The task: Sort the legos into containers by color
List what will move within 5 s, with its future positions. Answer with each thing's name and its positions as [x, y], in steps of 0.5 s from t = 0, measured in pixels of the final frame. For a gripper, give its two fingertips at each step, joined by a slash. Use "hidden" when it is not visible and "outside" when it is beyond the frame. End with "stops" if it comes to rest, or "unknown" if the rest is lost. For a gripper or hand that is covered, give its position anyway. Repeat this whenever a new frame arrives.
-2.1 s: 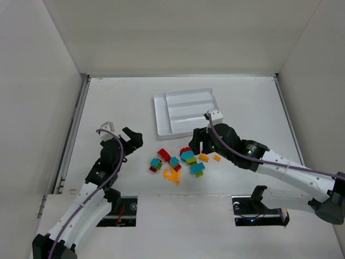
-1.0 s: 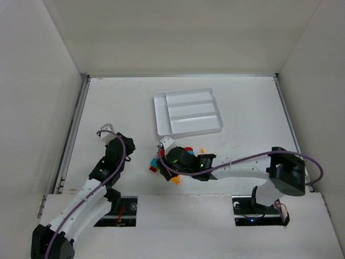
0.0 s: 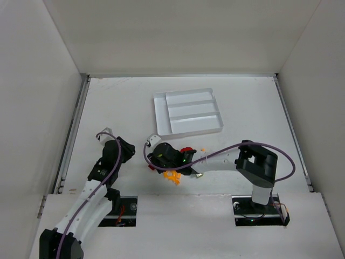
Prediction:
small red brick: [152, 167] [160, 152] [169, 135] [171, 132] [172, 132] [168, 127] [170, 114] [174, 101] [176, 99] stops
teal square brick: hidden hidden [178, 127] [177, 127] [179, 128] [187, 123] [193, 118] [196, 117] [196, 117] [193, 119] [188, 121]
lime green brick: hidden hidden [175, 129] [174, 129] [175, 130] [182, 124] [188, 120] [191, 117] [191, 118] [189, 121] [185, 125]
robot's left gripper: [128, 149]/[133, 146] [138, 139]/[144, 135] [159, 136]/[167, 134] [165, 131]/[171, 129] [169, 130]/[171, 129] [164, 126]/[167, 125] [159, 118]/[163, 117] [171, 97]/[174, 96] [171, 94]/[178, 92] [176, 115]/[183, 113] [178, 121]/[184, 117]
robot's right gripper: [154, 165]/[158, 161] [163, 134]/[169, 131] [173, 132]/[178, 131] [173, 132]/[178, 131] [174, 133]/[178, 132] [183, 125]/[187, 125] [187, 121]/[191, 122] [191, 119]/[195, 119] [191, 119]/[195, 120] [189, 121]/[193, 121] [181, 127]/[184, 128]

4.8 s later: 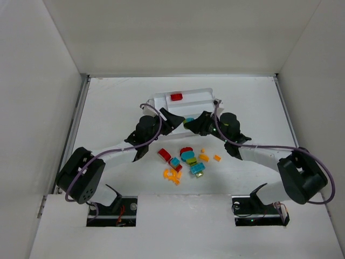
teal square brick: [190, 121] [185, 122] [186, 122] [187, 121] [187, 120] [183, 122] [184, 126] [186, 127] [190, 120] [188, 121] [186, 127]
lime green brick: [187, 124] [183, 126] [184, 127] [184, 127] [184, 126] [180, 127] [180, 130] [178, 132] [172, 130] [164, 129] [163, 125]
robot's left gripper: [177, 122]/[184, 118] [178, 121]/[183, 117] [180, 120]/[183, 117] [180, 123]/[183, 120] [180, 121]/[183, 119] [175, 123]/[178, 121] [176, 126]/[178, 124] [177, 127]/[179, 125] [167, 126]/[169, 124] [160, 124]/[163, 122] [153, 123]/[157, 121]
robot's right gripper: [185, 124]/[188, 125] [181, 125]/[183, 126] [182, 125]/[182, 126] [183, 124]/[183, 127] [182, 124]/[182, 126] [183, 123]/[182, 128] [183, 124]/[182, 128] [183, 125]/[182, 127] [188, 120]/[189, 122] [182, 115]/[187, 115] [183, 120]/[190, 120]

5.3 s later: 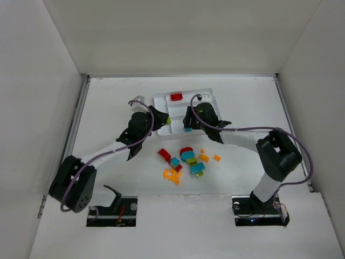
lime green brick: [168, 121] [176, 115] [181, 113] [185, 111] stops
red rounded brick: [164, 155] [164, 155] [164, 155] [164, 155] [164, 155] [164, 155] [164, 155] [164, 155] [164, 154] [163, 153] [170, 136]
teal square brick: [174, 161] [174, 161] [174, 161] [174, 161] [174, 161] hidden hidden hidden hidden hidden [172, 169]
robot's left gripper: [162, 116]/[167, 114] [175, 104]/[181, 103] [177, 102]/[184, 101] [167, 113]/[170, 113] [156, 136]/[159, 135] [151, 137]/[154, 137] [150, 140]/[153, 139] [150, 140]/[153, 139] [150, 140]/[153, 139] [145, 140]/[148, 139] [143, 140]/[147, 139]
robot's right gripper: [184, 121]/[194, 121] [194, 121]/[196, 122] [193, 119]/[199, 120] [195, 120]/[196, 120] [168, 148]/[178, 144] [170, 159]/[180, 154] [169, 165]/[179, 159] [168, 167]/[179, 159] [168, 162]/[178, 155] [159, 157]/[168, 151] [162, 139]/[167, 136]

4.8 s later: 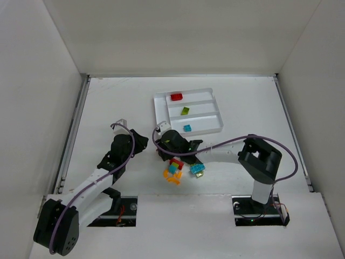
red rounded brick: [162, 153] [185, 106] [191, 93] [189, 95] [187, 97] stops
long red brick: [176, 163] [176, 163] [176, 163] [176, 163] [176, 163] [176, 163] [176, 163] hidden hidden hidden [177, 152]
teal square brick: [172, 169] [172, 169] [172, 169] [172, 169] [172, 169] [172, 169] [172, 169] hidden hidden hidden [168, 156]
robot's left gripper: [143, 140]/[147, 138] [146, 140]/[150, 139] [154, 142]/[158, 141] [155, 144]/[159, 142] [155, 143]/[160, 142] [153, 141]/[157, 139] [150, 139]/[154, 137] [147, 138]/[152, 136] [148, 138]/[152, 136] [147, 138]/[152, 136] [155, 144]/[161, 141]
robot's right gripper: [160, 153]/[165, 150] [182, 107]/[188, 107] [189, 91]/[194, 93] [188, 91]/[193, 94] [188, 97]/[195, 101] [171, 145]/[181, 140] [167, 177]/[176, 166] [168, 171]/[178, 160] [170, 167]/[181, 158] [171, 168]/[180, 160] [167, 157]/[176, 151]

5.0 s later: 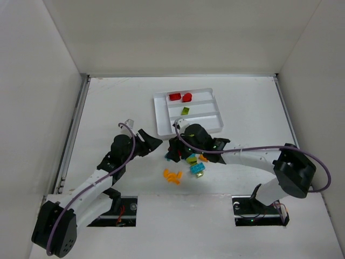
long red brick: [177, 152] hidden hidden hidden hidden [172, 145] hidden [173, 144] [173, 144] [174, 144] hidden
teal square brick: [168, 156] [165, 159] [164, 161] [165, 162] [166, 155] [168, 151] hidden hidden hidden hidden [168, 145]
robot's left gripper: [155, 144]/[161, 141] [163, 151]/[169, 148] [166, 154]/[172, 152] [168, 155]/[173, 153] [169, 148]/[173, 145] [168, 144]/[172, 141] [168, 145]/[172, 141] [169, 146]/[172, 141] [169, 145]/[172, 141] [170, 144]/[173, 139] [169, 142]/[172, 137]
robot's right gripper: [167, 157]/[175, 151] [164, 158]/[170, 153] [164, 160]/[170, 155] [165, 161]/[171, 156] [167, 155]/[177, 147] [164, 160]/[174, 149] [165, 156]/[173, 146] [165, 154]/[170, 148] [166, 153]/[169, 147] [165, 150]/[169, 145] [164, 148]/[172, 139]

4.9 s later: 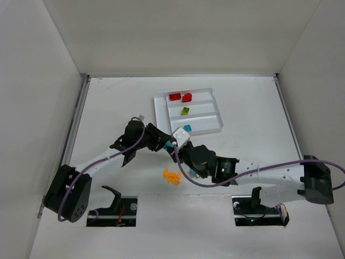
long red brick: hidden [174, 142] [174, 143] [174, 143] [175, 144] [175, 144] [170, 143] [171, 134] [174, 110] [176, 97] [176, 96]
teal square brick: [168, 145] [169, 146] hidden hidden hidden hidden [175, 137] [187, 132] [197, 130] [206, 127] [208, 126]
lime green square brick: hidden [171, 144] [172, 144] [172, 144] [172, 145] [172, 145] hidden hidden [198, 132] [202, 129] [205, 128]
robot's left gripper: [169, 142]/[172, 137] [169, 142]/[172, 138] [169, 143]/[172, 139] [171, 144]/[173, 140] [170, 144]/[173, 140] [172, 143]/[174, 138] [169, 143]/[172, 139] [165, 139]/[168, 135] [169, 107]/[172, 104] [176, 91]/[179, 88] [172, 94]/[176, 91]
robot's right gripper: [165, 146]/[172, 139] [163, 155]/[171, 145] [165, 150]/[168, 145] [163, 152]/[169, 144] [165, 150]/[169, 144] [165, 148]/[170, 142] [173, 139]/[178, 134] [183, 132]/[189, 129] [195, 130]/[200, 129] [206, 124]/[211, 125] [205, 124]/[210, 125]

